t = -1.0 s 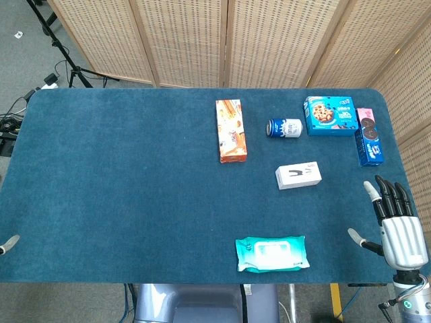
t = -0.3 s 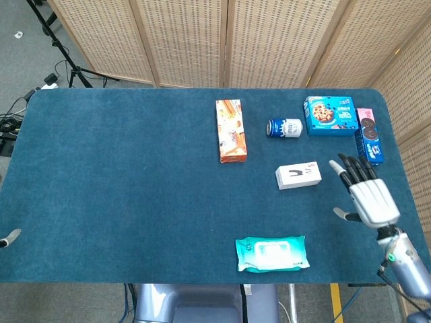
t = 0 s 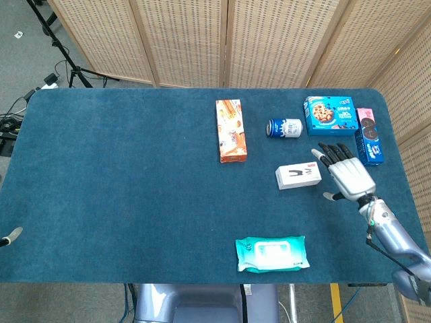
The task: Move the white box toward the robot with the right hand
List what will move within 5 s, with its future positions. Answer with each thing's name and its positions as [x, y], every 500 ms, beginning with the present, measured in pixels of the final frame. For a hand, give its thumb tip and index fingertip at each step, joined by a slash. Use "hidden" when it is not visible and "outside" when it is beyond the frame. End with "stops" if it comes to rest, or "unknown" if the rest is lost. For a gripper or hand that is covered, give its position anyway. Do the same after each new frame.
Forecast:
small white box: [298, 176] [298, 176] [295, 176] [290, 189] [298, 210] [303, 209] [300, 194] [300, 194] [297, 197] [296, 210] [298, 219]
right robot hand: [325, 194]/[313, 151] [319, 191]/[307, 153] [304, 185]/[300, 161] [301, 197]/[296, 173] [307, 215]/[302, 193] [312, 215]/[307, 190] [308, 204]/[299, 164] [299, 209]/[290, 172] [298, 207]/[292, 181] [295, 215]/[289, 193] [296, 222]/[290, 202]

